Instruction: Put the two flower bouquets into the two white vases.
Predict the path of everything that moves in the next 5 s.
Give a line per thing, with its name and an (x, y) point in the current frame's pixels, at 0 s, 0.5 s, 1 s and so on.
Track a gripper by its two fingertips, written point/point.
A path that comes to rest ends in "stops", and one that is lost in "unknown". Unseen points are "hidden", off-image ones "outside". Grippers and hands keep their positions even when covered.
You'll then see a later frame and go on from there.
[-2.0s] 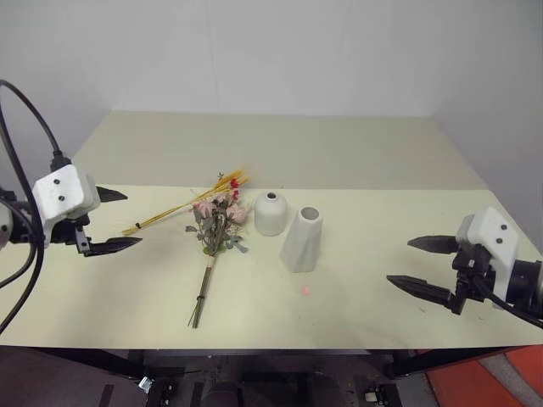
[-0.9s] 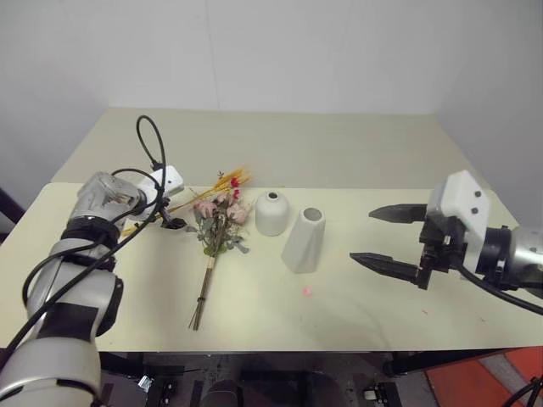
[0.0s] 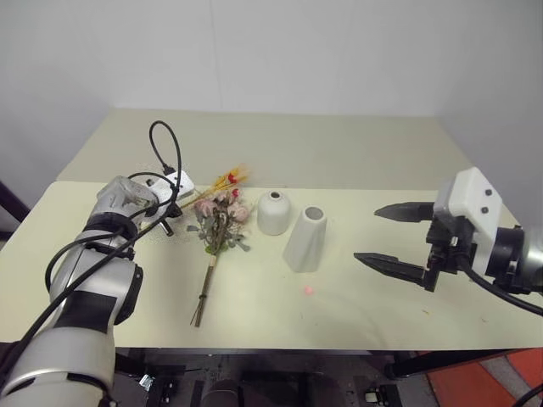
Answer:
yellow wheat bouquet: (197, 198) (173, 51) (243, 42) (266, 58) (277, 72) (283, 80) (288, 86) (288, 90) (290, 95) (306, 134) (307, 134)
left gripper: (178, 206)/(182, 212) (172, 88)/(176, 92) (260, 72)/(265, 75) (283, 93)/(287, 95) (288, 112)/(293, 115) (290, 128)/(295, 130) (292, 140)/(296, 142) (291, 142)/(296, 145) (294, 146)/(298, 148) (279, 151)/(297, 161) (247, 137)/(267, 151)
right gripper: (373, 214)/(353, 254) (423, 209)/(396, 248) (440, 216)/(407, 256) (458, 228)/(422, 270) (459, 228)/(422, 270) (459, 229)/(423, 270) (460, 227)/(424, 269) (460, 229)/(424, 270) (461, 229)/(423, 270) (458, 229)/(421, 269) (444, 230)/(411, 271)

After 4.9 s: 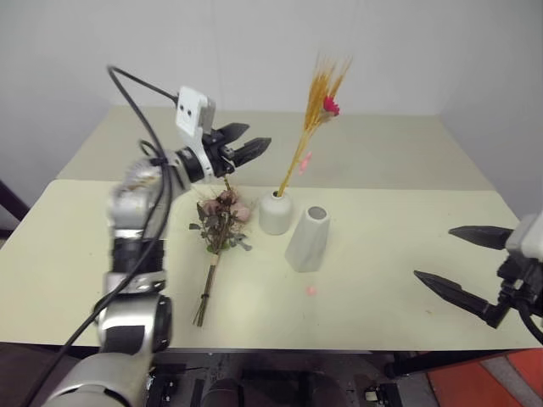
pink rose bouquet: (217, 239) (217, 239) (217, 239) (224, 239) (207, 171) (244, 77) (325, 62) (334, 63) stops
left gripper: (249, 125)/(271, 139) (235, 185)/(250, 197) (221, 245)/(228, 255) (221, 260)/(225, 268) (210, 210)/(212, 214) (257, 133)/(261, 136) (329, 135)/(333, 139) (335, 136)/(340, 141) stops
right gripper: (448, 231)/(413, 271) (427, 227)/(400, 268) (406, 223)/(387, 265) (404, 235)/(385, 278) (414, 246)/(393, 289) (436, 254)/(412, 297) (462, 262)/(431, 304) (465, 266)/(432, 306) (462, 266)/(428, 306) stops

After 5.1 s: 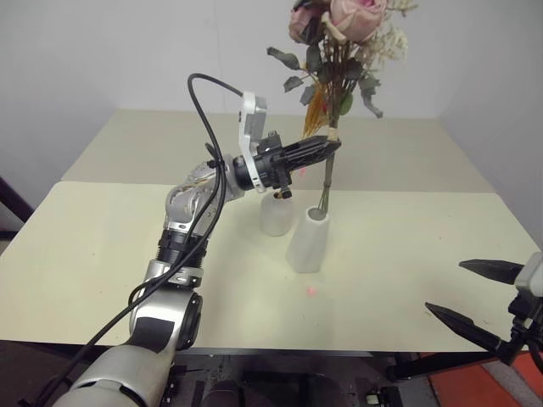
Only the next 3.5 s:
pink rose bouquet: (337, 65) (336, 66) (335, 85) (345, 103) (344, 127) (353, 163) stops
left gripper: (336, 139)/(341, 143) (334, 139)/(339, 144) (330, 155)/(334, 160) (331, 176)/(335, 181) (327, 183)/(334, 195) (296, 192)/(307, 222) (205, 183)/(218, 219) (169, 170)/(184, 216)
right gripper: (458, 264)/(425, 304) (454, 264)/(421, 303) (456, 262)/(423, 301) (459, 261)/(425, 299) (457, 261)/(423, 298) (458, 263)/(424, 300) (485, 249)/(455, 289) (528, 232)/(498, 273)

